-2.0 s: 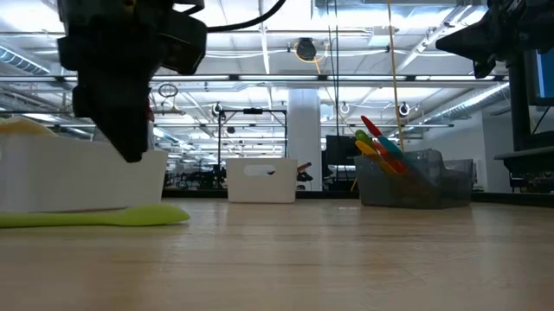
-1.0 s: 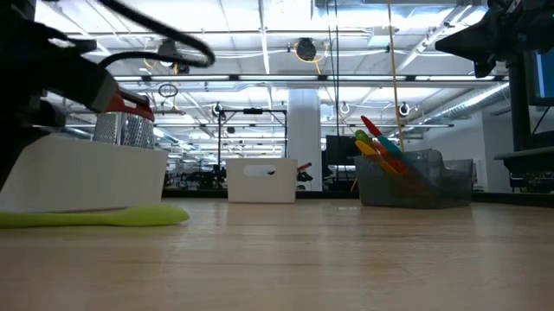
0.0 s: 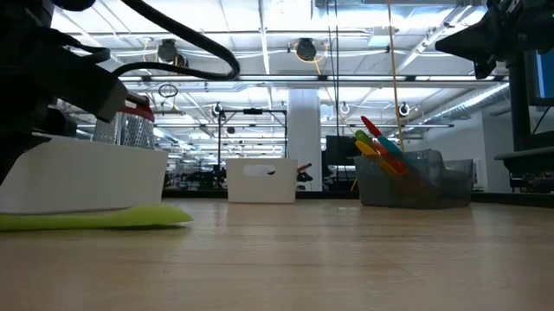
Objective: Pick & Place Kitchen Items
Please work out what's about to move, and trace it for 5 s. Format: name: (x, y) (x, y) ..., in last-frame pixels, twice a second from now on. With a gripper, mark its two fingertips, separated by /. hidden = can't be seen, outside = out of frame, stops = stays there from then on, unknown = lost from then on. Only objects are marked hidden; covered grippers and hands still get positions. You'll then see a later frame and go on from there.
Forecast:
lime green silicone spoon: (74, 221) (138, 215) (234, 178) (284, 108) (334, 38) (317, 62) (290, 99) (271, 124) (267, 139) (265, 147) (265, 157)
robot's left gripper: outside (73, 225)/(69, 225) (201, 191)/(202, 187) (274, 134)/(276, 126) (324, 47)/(326, 40) (320, 57)/(322, 52) (297, 92)/(299, 88) (275, 119)/(278, 116) (273, 130)/(275, 128) (270, 141)/(273, 138) (265, 145)/(274, 138)

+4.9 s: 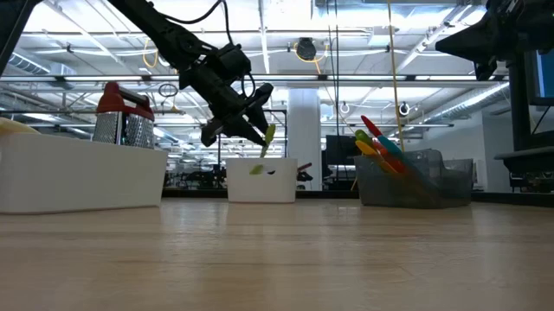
lime green silicone spoon: (264, 152) (267, 175) stops
robot's left gripper: (267, 144)/(273, 139) (265, 137)/(279, 120) (260, 70)/(270, 50) (219, 42)/(231, 21) outside (125, 6)/outside (114, 35)/(99, 9) (123, 62)/(104, 38) (123, 69)/(103, 46) (129, 91)/(118, 72) (130, 93)/(121, 72)
robot's right gripper: (436, 49)/(436, 49) (436, 49)/(436, 49) (436, 51)/(436, 51) (437, 57)/(437, 58) (437, 58)/(437, 58) (437, 58)/(437, 58) (437, 55)/(437, 55) (438, 63)/(438, 64) (426, 95)/(425, 95) stops

